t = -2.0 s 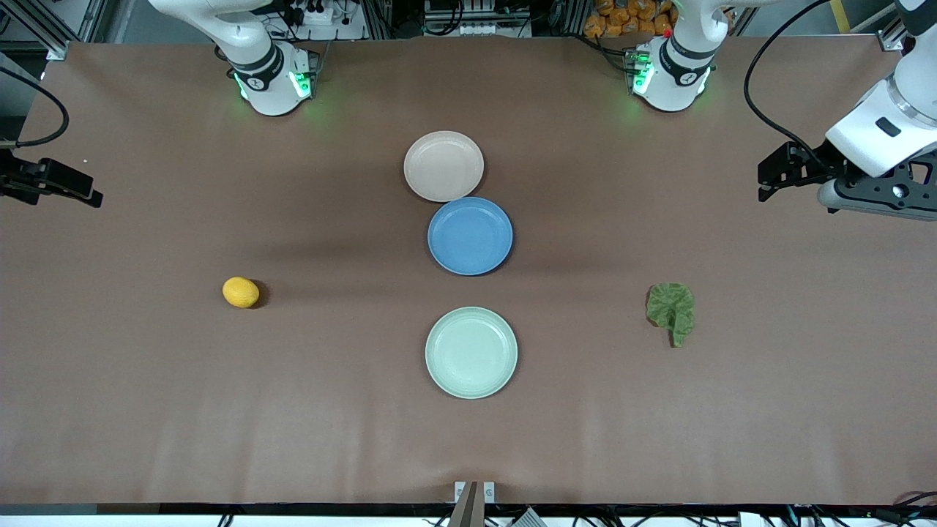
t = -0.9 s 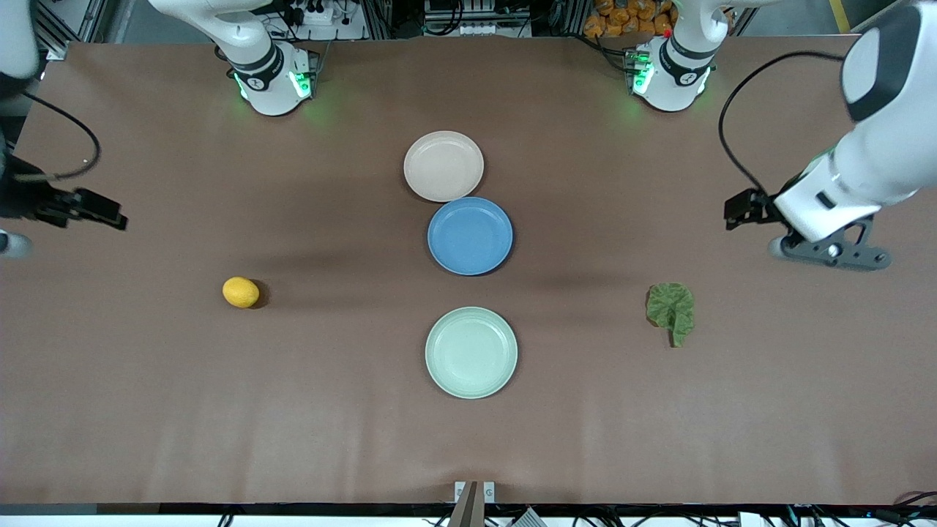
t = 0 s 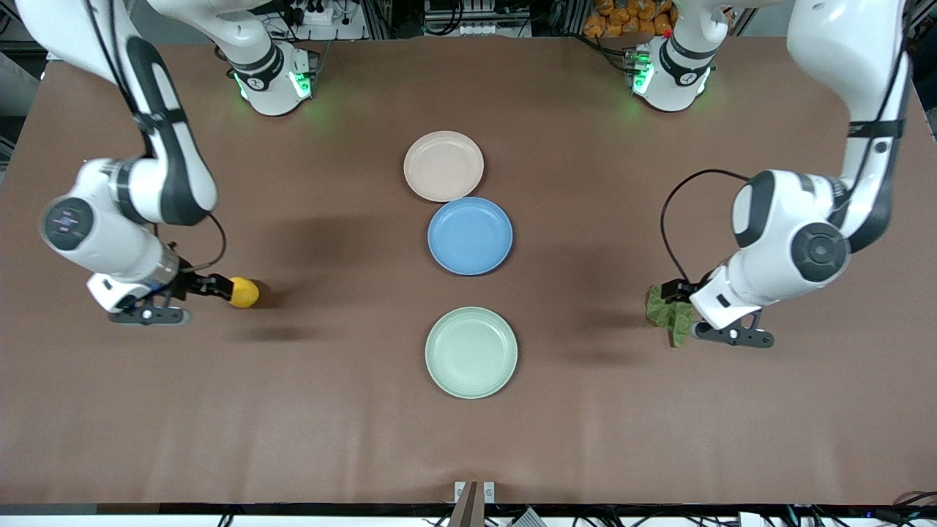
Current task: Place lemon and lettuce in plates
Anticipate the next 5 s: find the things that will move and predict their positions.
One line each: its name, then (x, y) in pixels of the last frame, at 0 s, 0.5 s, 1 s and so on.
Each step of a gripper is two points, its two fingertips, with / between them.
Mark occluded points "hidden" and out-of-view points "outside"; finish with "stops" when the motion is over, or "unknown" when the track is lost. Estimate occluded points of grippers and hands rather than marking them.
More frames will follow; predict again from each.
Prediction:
yellow lemon: (242, 293) (242, 293) (242, 293) (242, 293) (241, 294) (238, 295) (236, 297) (270, 286) (315, 260) (361, 234) hidden
green lettuce leaf: (671, 312) (671, 312) hidden hidden hidden hidden hidden (632, 335) (590, 335) (550, 339) (516, 345)
robot's left gripper: (669, 300)/(714, 307) (655, 303)/(696, 308) (650, 308)/(691, 313) (643, 314)/(681, 318) (642, 314)/(679, 318) (655, 320)/(667, 320) (650, 325)/(651, 325) (619, 329)/(620, 329) (574, 329)/(575, 329) (533, 333)/(534, 332) (500, 343)/(500, 342)
robot's right gripper: (185, 296)/(227, 296) (216, 306)/(256, 303) (215, 303)/(253, 299) (219, 299)/(257, 295) (223, 298)/(258, 295) (224, 297)/(259, 293) (219, 300)/(255, 296) (255, 289)/(291, 284) (299, 263)/(334, 255) (336, 239)/(372, 231) (375, 214)/(409, 205)

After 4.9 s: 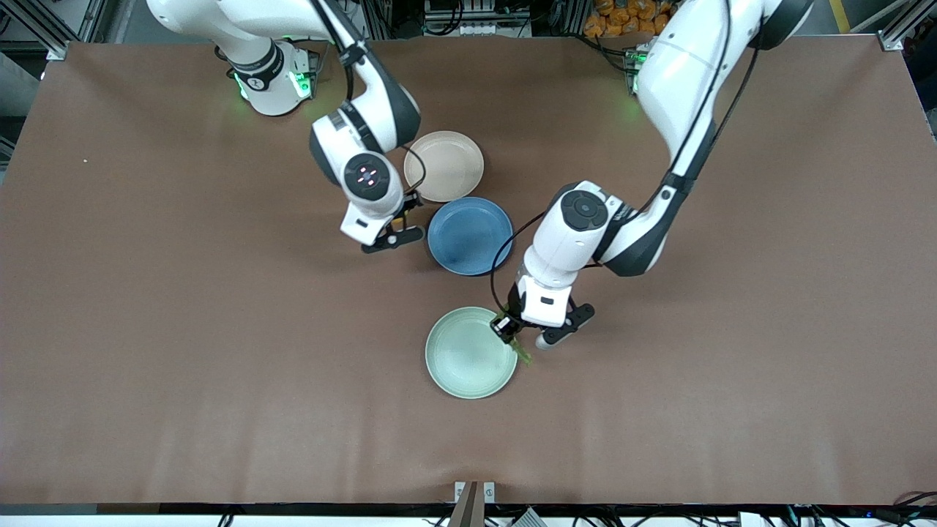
green lettuce leaf: (518, 344) (501, 350) (495, 350) (494, 349) (509, 356) (509, 357) (504, 352) stops
pale green plate: (471, 353) (471, 353) (471, 353) (474, 354) (490, 360) (498, 363) stops
robot's left gripper: (503, 341)/(504, 340) (483, 347)/(484, 346) (482, 346)/(482, 346) (483, 345)/(484, 345) (504, 354)/(505, 354) (500, 357)/(512, 353) (494, 356)/(530, 342) (539, 353)/(580, 342) (596, 350)/(641, 340) (639, 346)/(683, 338) (673, 321)/(720, 317)
robot's right gripper: (371, 217)/(405, 207) (401, 195)/(434, 186) (416, 180)/(447, 170) (426, 177)/(457, 169) (428, 179)/(462, 172) (421, 189)/(457, 183) (399, 203)/(438, 198) (336, 246)/(379, 245) (258, 283)/(301, 283) (195, 296)/(240, 299) (145, 291)/(193, 290)

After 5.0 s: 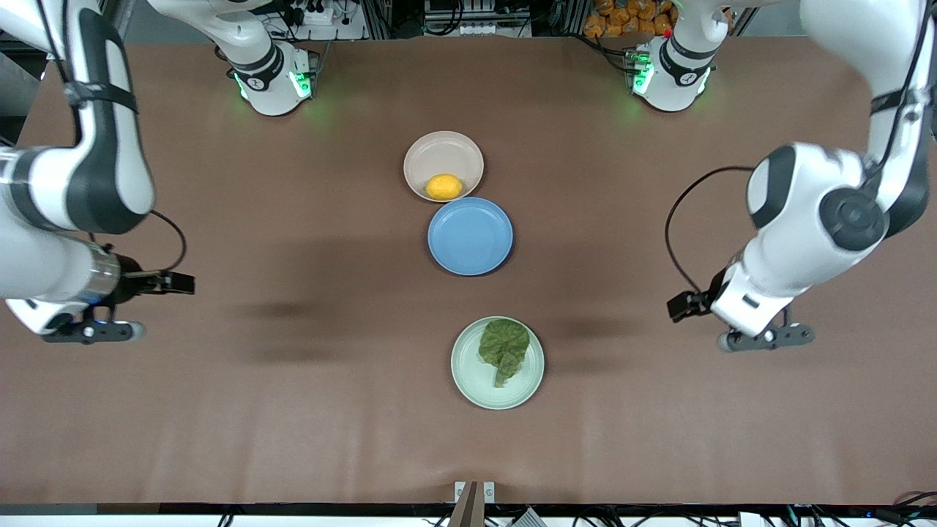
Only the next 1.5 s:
robot's left gripper: (675, 319)/(723, 314) (702, 266)/(757, 265) (717, 222)/(776, 224) (728, 208)/(788, 211)
robot's right gripper: (142, 289)/(190, 288) (87, 256)/(141, 257) (50, 205)/(107, 206) (37, 195)/(95, 196)

